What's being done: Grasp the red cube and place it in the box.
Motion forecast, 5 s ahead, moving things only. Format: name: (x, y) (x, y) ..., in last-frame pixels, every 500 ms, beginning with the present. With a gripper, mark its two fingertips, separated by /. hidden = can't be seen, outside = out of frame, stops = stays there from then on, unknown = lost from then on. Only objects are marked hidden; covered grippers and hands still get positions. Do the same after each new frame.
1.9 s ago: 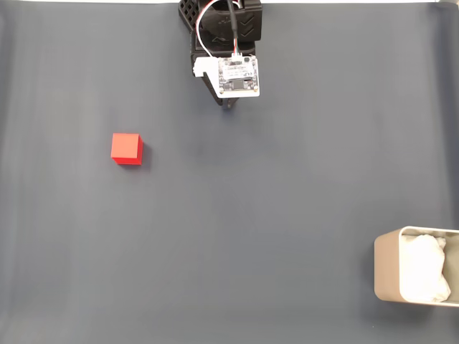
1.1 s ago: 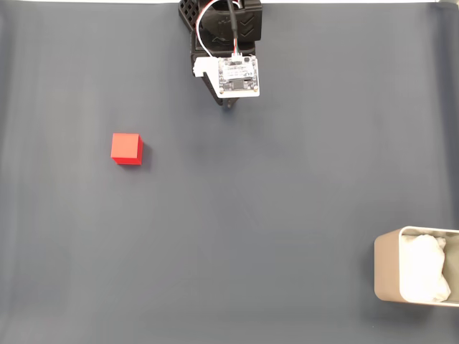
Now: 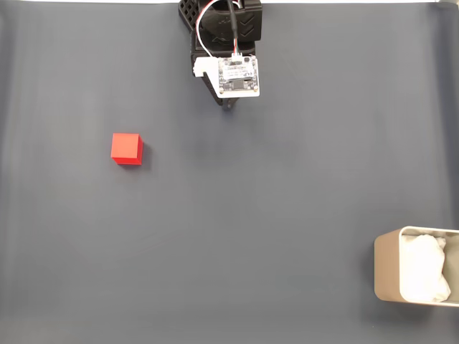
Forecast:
black robot gripper: (220, 104)/(229, 107) (220, 104)/(229, 107) (221, 104)/(229, 107) (222, 133)/(232, 134) (224, 149)/(234, 150) (216, 148)/(227, 148) (158, 140)/(169, 144) (117, 121)/(130, 130) (112, 103)/(146, 125) (104, 110)/(157, 140) (102, 125)/(158, 153)

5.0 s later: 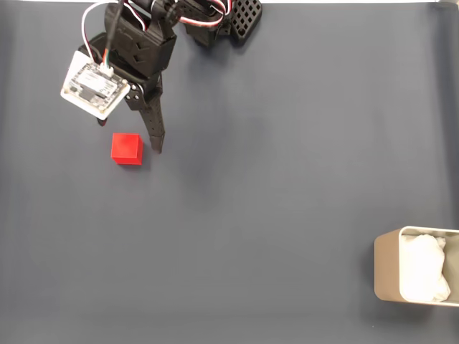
red cube: (127, 148) (127, 148) (127, 148) (127, 148) (127, 149) (130, 151) (131, 152) (131, 151) (133, 148) (156, 154) (220, 178)
black robot gripper: (102, 125)/(158, 153) (98, 132)/(156, 159) (97, 138)/(156, 163) (104, 136)/(162, 161) (108, 139)/(165, 163) (114, 144)/(170, 168) (116, 146)/(168, 170) (117, 146)/(149, 168) (118, 146)/(146, 163) (140, 155)/(174, 166) (201, 185)/(243, 188)

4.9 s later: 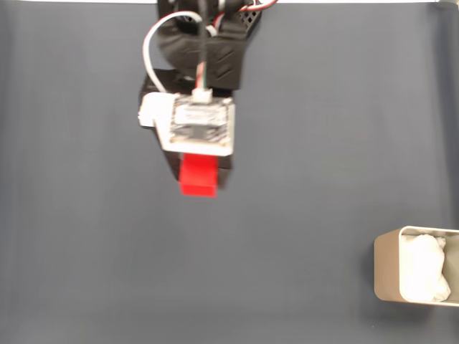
red cube: (199, 174) (306, 193) (386, 217) (436, 247) (454, 250) (458, 248) (458, 248) (458, 252) (438, 256) (411, 257) (411, 257)
black robot gripper: (179, 181)/(221, 187) (286, 205)/(331, 194) (365, 233)/(409, 212) (418, 266)/(452, 240) (447, 271)/(458, 243) (458, 270)/(458, 242) (457, 271)/(458, 242) (455, 273)/(458, 245) (453, 276)/(458, 241) (452, 277)/(458, 233) (451, 277)/(458, 236)

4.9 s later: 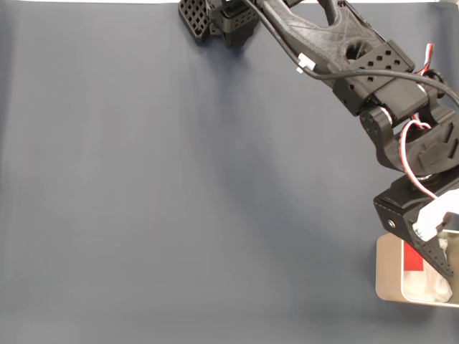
black robot gripper: (452, 277)/(458, 233) (446, 277)/(458, 250) (432, 277)/(446, 266) (350, 259)/(361, 257) (241, 212)/(252, 212) (221, 165)/(231, 166) (227, 145)/(236, 146) (224, 119)/(232, 122) (221, 103)/(229, 107) stops

